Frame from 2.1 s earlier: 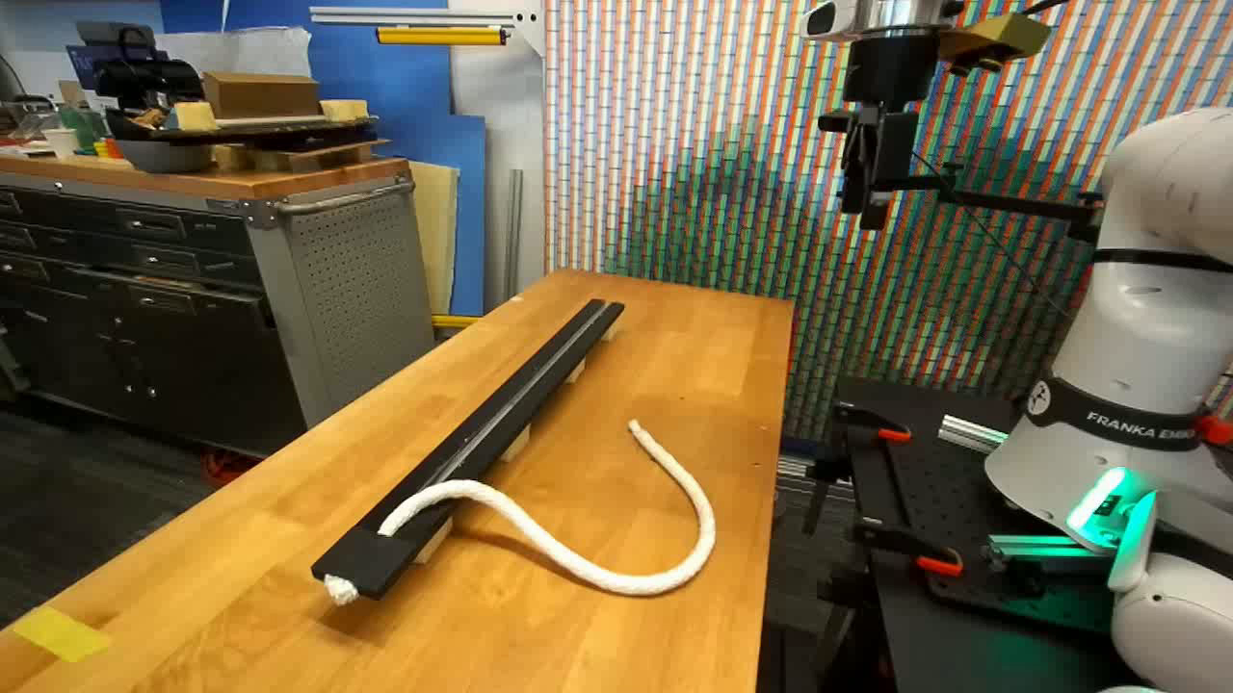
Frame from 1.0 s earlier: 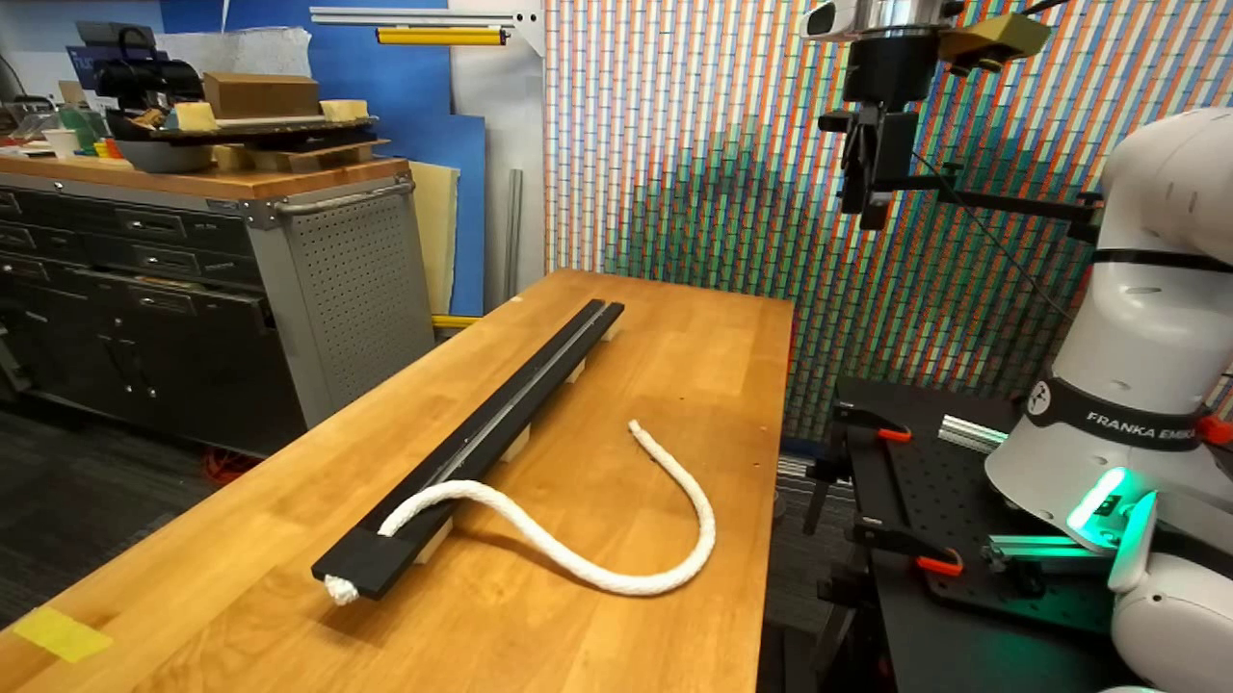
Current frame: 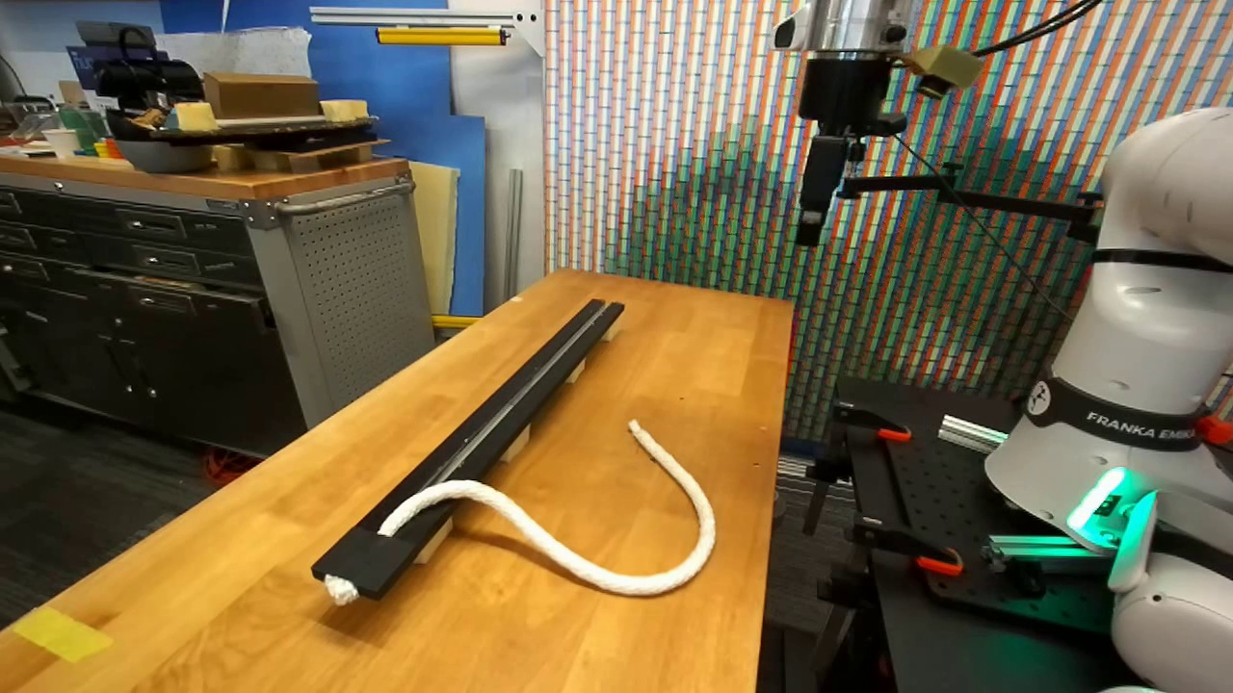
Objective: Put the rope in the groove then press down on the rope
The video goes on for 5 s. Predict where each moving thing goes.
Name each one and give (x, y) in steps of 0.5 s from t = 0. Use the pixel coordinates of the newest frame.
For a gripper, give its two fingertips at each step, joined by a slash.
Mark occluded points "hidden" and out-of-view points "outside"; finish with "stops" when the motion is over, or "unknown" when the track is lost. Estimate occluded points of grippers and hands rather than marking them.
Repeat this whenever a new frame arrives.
gripper: (812, 224)/(805, 245) (778, 267)/(748, 290) (719, 295)/(672, 311) (678, 341)/(622, 355) (650, 367)/(592, 383) (648, 372)/(591, 385) (646, 370)/(589, 382) (659, 380)/(604, 394) (674, 409)/(620, 426) (663, 426)/(626, 438) (638, 432)/(631, 434)

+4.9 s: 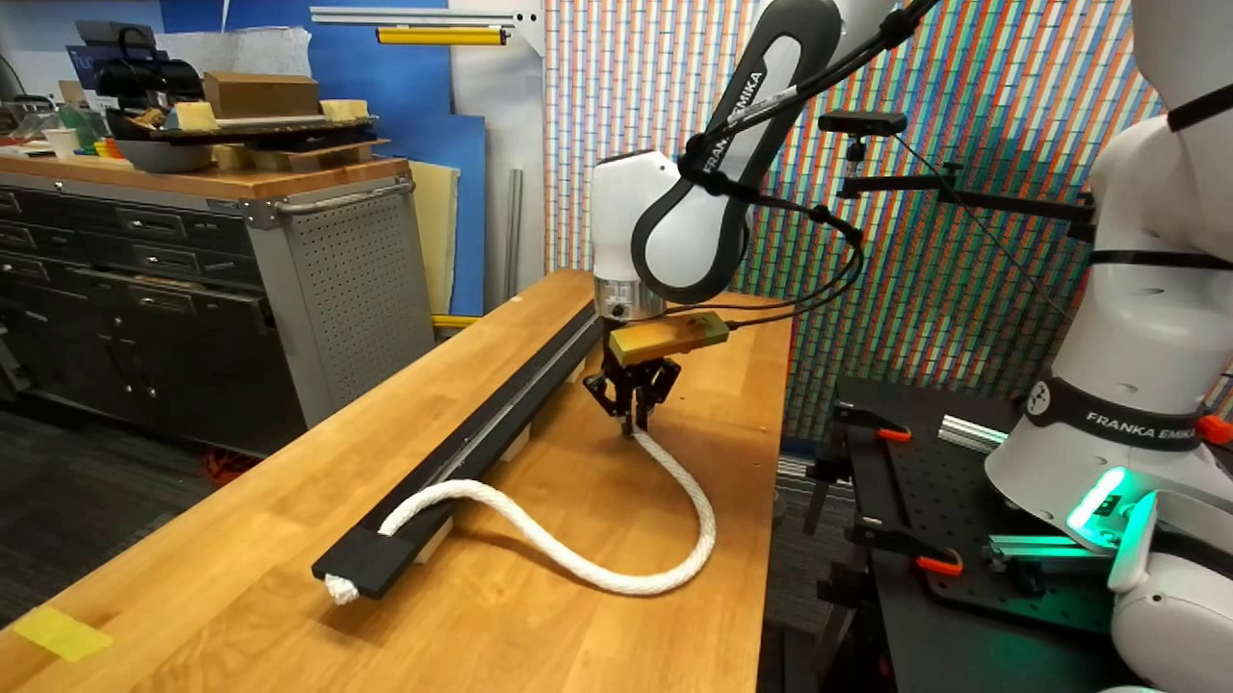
white rope: (562, 533) (561, 530) (561, 509) (554, 480) (540, 449) (522, 421) (507, 399) (492, 384) (483, 386) (471, 388) (473, 395)
gripper: (642, 431)/(628, 435) (640, 430)/(633, 431) (651, 402)/(644, 403) (635, 339)/(629, 339) (618, 278)/(611, 278) (595, 234)/(588, 233) (579, 194)/(572, 192) (566, 166)/(560, 163) (558, 164)/(552, 162) (556, 177)/(551, 175) (561, 184)/(556, 181)

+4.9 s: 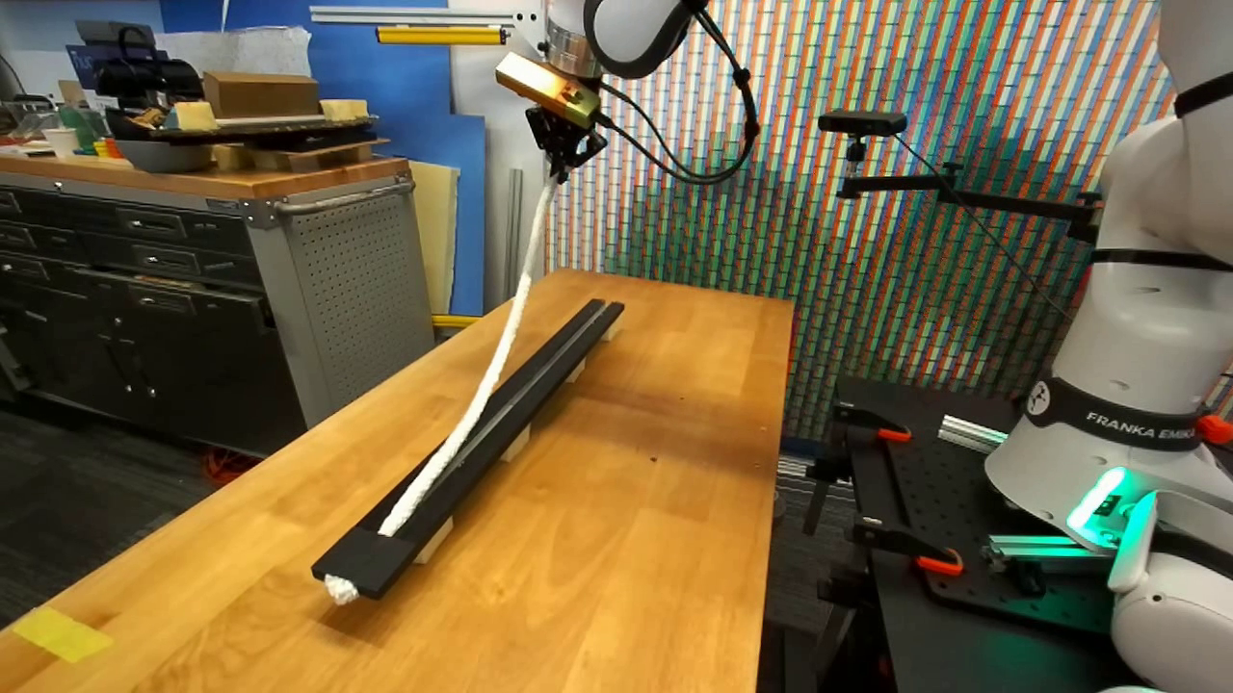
white rope: (472, 395) (480, 401) (484, 402) (485, 401) (489, 410) (489, 417) stops
gripper: (561, 181)/(555, 178) (570, 208)/(565, 205) (587, 219)/(582, 217) (598, 223)/(593, 221) (605, 243)/(600, 241) (612, 263)/(608, 261) (614, 283)/(609, 281) (608, 290)/(604, 288) (605, 299)/(601, 297) (609, 301)/(605, 300) (615, 302)/(611, 301)

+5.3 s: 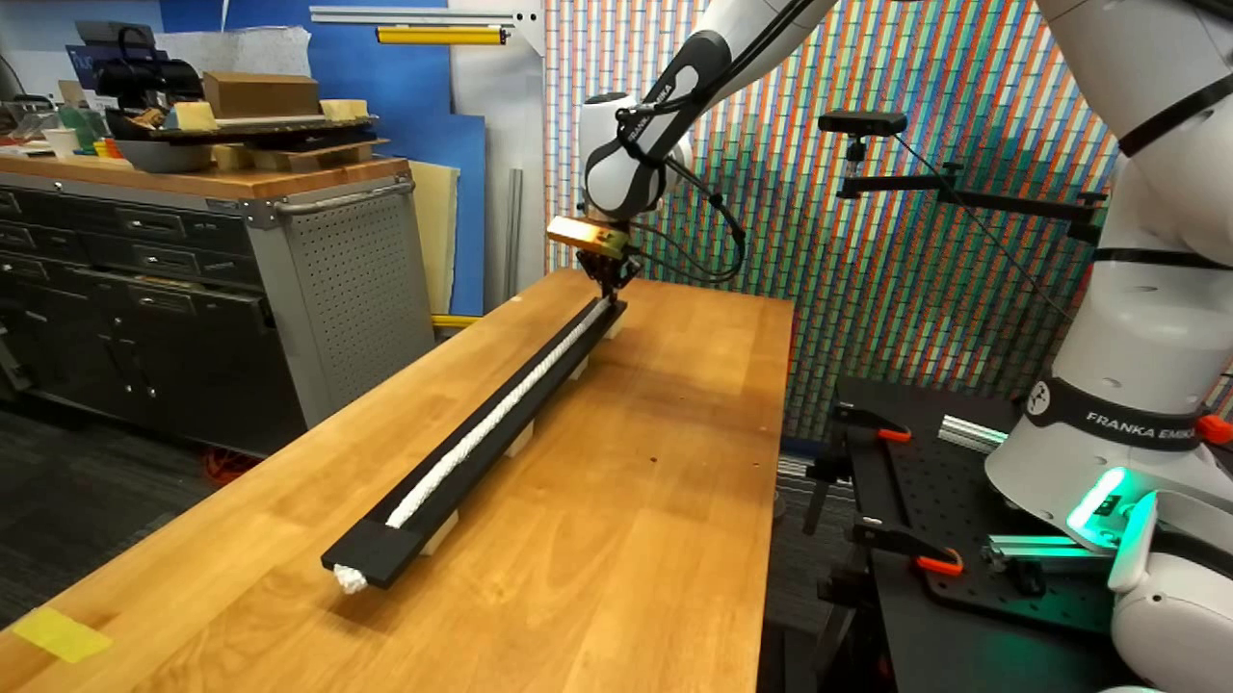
gripper: (613, 301)/(608, 300) (613, 302)/(606, 300) (625, 298)/(594, 290) (611, 277)/(568, 266) (596, 277)/(544, 272) (581, 288)/(524, 295) (557, 303)/(499, 322) (546, 354)/(490, 386) (551, 379)/(500, 418) (552, 381)/(501, 421) (510, 397)/(454, 443)

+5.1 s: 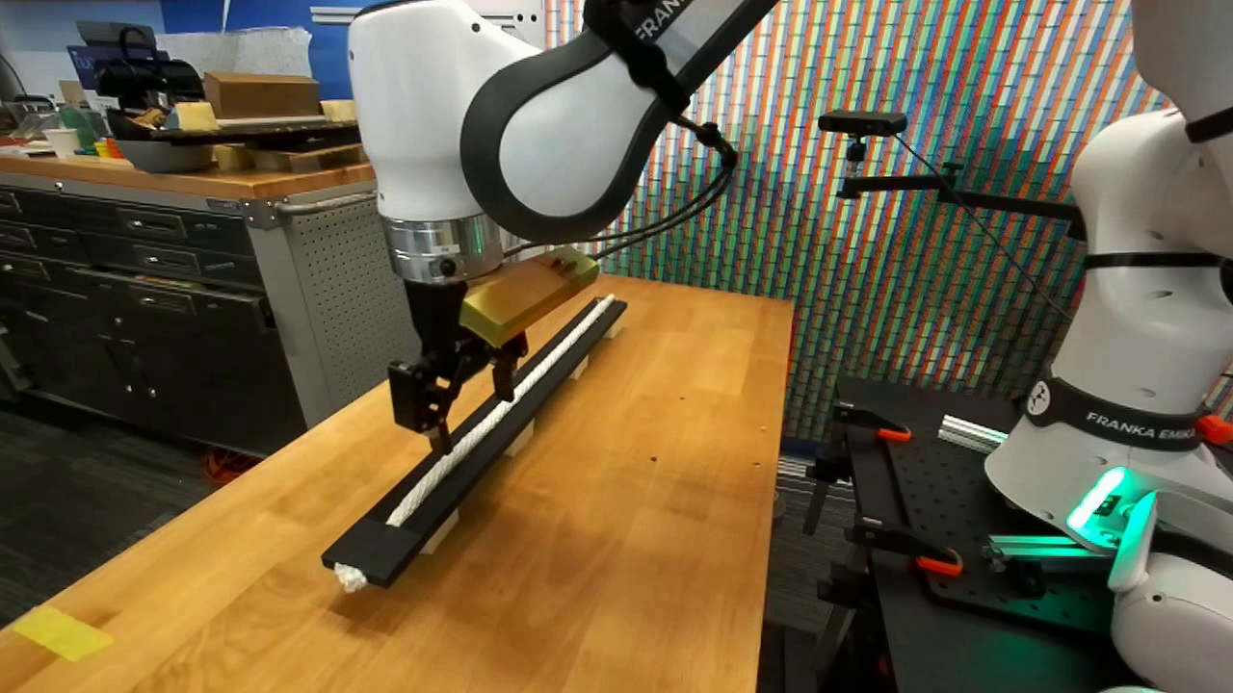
gripper: (503, 400)/(446, 448) (455, 418)/(391, 472) (431, 461)/(393, 495) (403, 494)/(399, 497) (406, 503)/(398, 511) (406, 503)/(399, 509) (409, 502)/(401, 508) (413, 490)/(405, 495) (437, 474)/(431, 479) (446, 456)/(440, 460) (442, 459)/(435, 463)

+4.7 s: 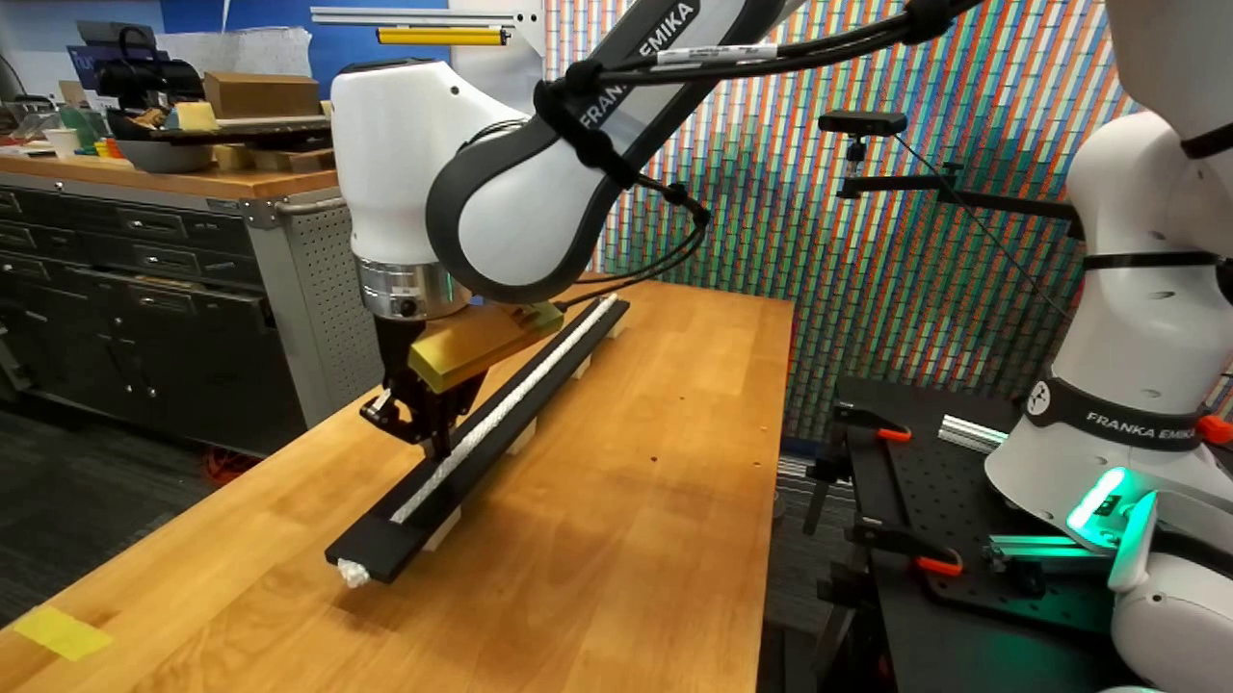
gripper: (443, 453)/(435, 457) (447, 464)/(440, 470) (452, 468)/(446, 472) (458, 454)/(452, 458) (464, 446)/(457, 450) (465, 446)/(459, 450) (467, 445)/(460, 449) (480, 432)/(474, 435) (489, 429)/(482, 432) (498, 417)/(492, 420) (509, 405)/(503, 407)

